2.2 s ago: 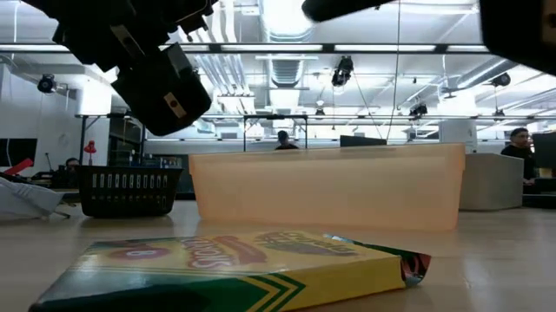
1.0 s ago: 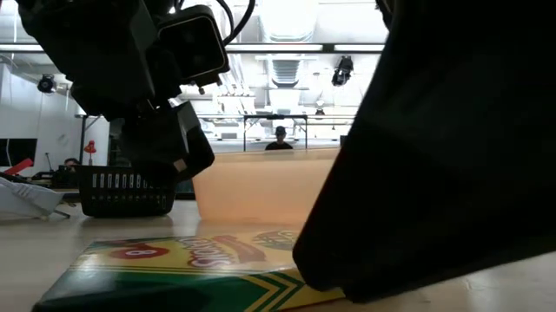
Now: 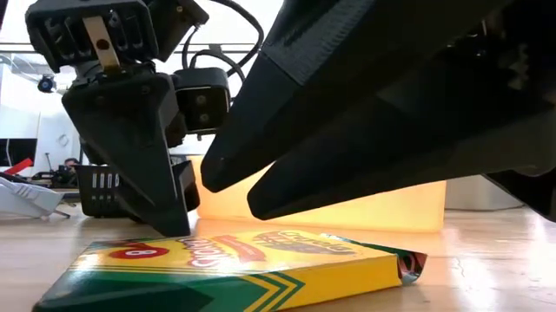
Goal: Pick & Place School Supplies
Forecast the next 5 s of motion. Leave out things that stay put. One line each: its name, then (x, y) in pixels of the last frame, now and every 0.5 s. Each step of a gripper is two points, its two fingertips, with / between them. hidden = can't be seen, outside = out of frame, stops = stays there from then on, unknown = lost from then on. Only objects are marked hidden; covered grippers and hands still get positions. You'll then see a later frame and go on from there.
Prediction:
yellow and green crayon box: (236, 269) (236, 269) (259, 268) (259, 268) (254, 268) (245, 267) (236, 266) (216, 253) (214, 245) (221, 245) (221, 245)
translucent orange plastic bin: (320, 187) (328, 183) (346, 175) (358, 178) (363, 179) stops
robot's left gripper: (175, 234)/(161, 198) (244, 178)/(233, 145) (276, 185)/(276, 181) (276, 183)/(276, 170) (218, 173)/(215, 151) (216, 186)/(214, 169) (210, 204)/(204, 184) (191, 207)/(183, 180) (214, 192)/(204, 171) (195, 215)/(184, 199) (195, 213)/(185, 194)
robot's right gripper: (217, 181)/(246, 200) (245, 195)/(265, 207) (324, 225)/(342, 232) (324, 223)/(340, 229) (273, 197)/(291, 207) (267, 232)/(286, 238) (264, 246)/(283, 252) (238, 246)/(250, 247) (230, 174)/(244, 180) (239, 179)/(256, 186) (246, 227)/(263, 232)

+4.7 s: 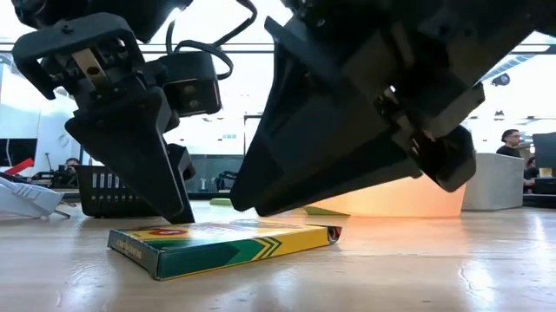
yellow and green crayon box: (221, 245) (221, 245) (219, 245) (220, 246) (221, 248) (223, 247) (224, 235) (226, 250) (234, 250) stops
robot's left gripper: (188, 221)/(177, 206) (200, 207)/(190, 185) (196, 209)/(185, 186) (194, 211)/(183, 189) (193, 211)/(181, 189) (181, 213)/(168, 186) (181, 213)/(169, 185) (201, 186)/(191, 149) (203, 229)/(195, 198) (213, 219)/(205, 185) (214, 219)/(207, 185)
robot's right gripper: (242, 200)/(256, 205) (245, 241)/(262, 245) (249, 247)/(267, 251) (240, 198)/(255, 203) (237, 231)/(255, 235) (257, 254)/(274, 258) (285, 280)/(297, 281) (291, 291)/(302, 292) (274, 244)/(286, 248) (266, 206)/(283, 215) (255, 236)/(271, 242)

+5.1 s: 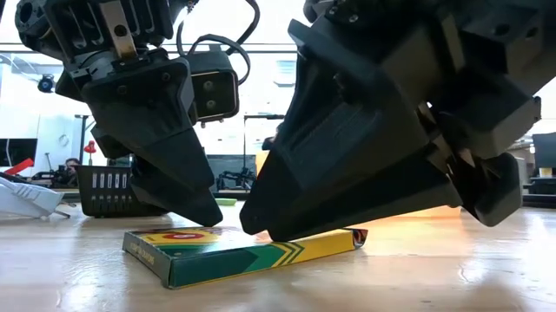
yellow and green crayon box: (238, 251) (238, 251) (238, 251) (238, 251) (237, 249) (237, 246) (235, 234) (222, 226) (208, 258) stops
robot's left gripper: (214, 219)/(207, 185) (225, 210)/(220, 175) (219, 189)/(215, 158) (210, 208)/(204, 182) (214, 210)/(209, 187) (211, 213)/(206, 192) (208, 214)/(204, 190) (213, 197)/(205, 164) (213, 196)/(205, 164) (190, 171)/(156, 127) (176, 193)/(147, 157)
robot's right gripper: (257, 242)/(274, 248) (263, 254)/(278, 259) (263, 258)/(281, 264) (265, 261)/(283, 266) (270, 273)/(288, 278) (276, 290)/(293, 294) (285, 304)/(301, 307) (284, 306)/(302, 309) (284, 300)/(297, 302) (255, 185)/(271, 195) (239, 160)/(257, 173)

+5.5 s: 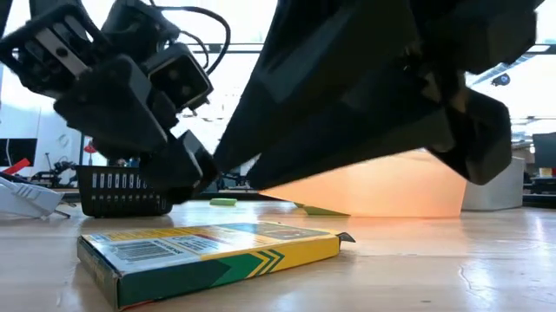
yellow and green crayon box: (208, 258) (204, 259) (193, 261) (193, 261) (191, 257) (191, 252) (190, 247) (189, 243) (198, 240) (221, 226) (256, 130)
robot's left gripper: (192, 175)/(159, 142) (197, 205)/(164, 173) (197, 208)/(165, 175) (187, 212)/(157, 176) (188, 233)/(163, 201) (195, 234)/(170, 203) (193, 245)/(163, 217) (189, 271)/(148, 241) (183, 267)/(161, 248) (191, 263)/(175, 247) (234, 136)/(229, 125)
robot's right gripper: (225, 165)/(245, 178) (233, 194)/(252, 203) (240, 266)/(258, 272) (251, 282)/(268, 287) (261, 303)/(279, 307) (261, 304)/(279, 308) (262, 304)/(277, 307) (261, 304)/(276, 307) (247, 253)/(261, 257) outside outside

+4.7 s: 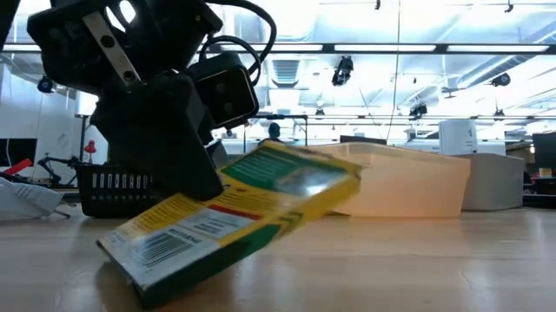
yellow and green crayon box: (233, 218) (271, 72) (223, 61) (173, 84) (132, 128) (133, 159) (130, 170) (127, 172) (129, 172) (129, 174) (128, 178)
robot's left gripper: (203, 231)/(193, 216) (251, 76)/(247, 65) (240, 22)/(240, 15) (146, 86)/(149, 83) (125, 112)/(128, 110) (126, 153)/(130, 149) (121, 158)/(125, 154) (116, 160)/(126, 151) (117, 153)/(128, 142) (111, 157)/(122, 147) (108, 159)/(124, 144)

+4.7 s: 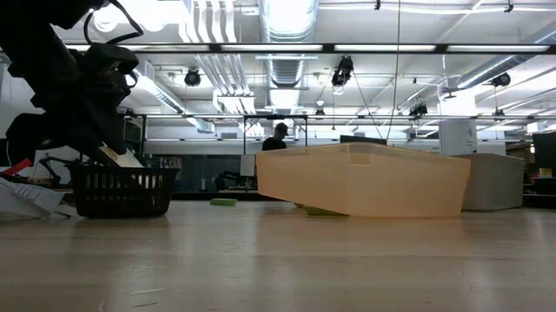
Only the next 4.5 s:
yellow and green crayon box: (129, 175) (128, 179) (126, 186) (124, 192) stops
robot's left gripper: (111, 157)/(122, 147) (106, 160)/(127, 142) (104, 151)/(127, 132) (101, 135)/(123, 114) outside outside outside (206, 17)/(209, 12) (219, 79)/(218, 80) (224, 132)/(217, 138)

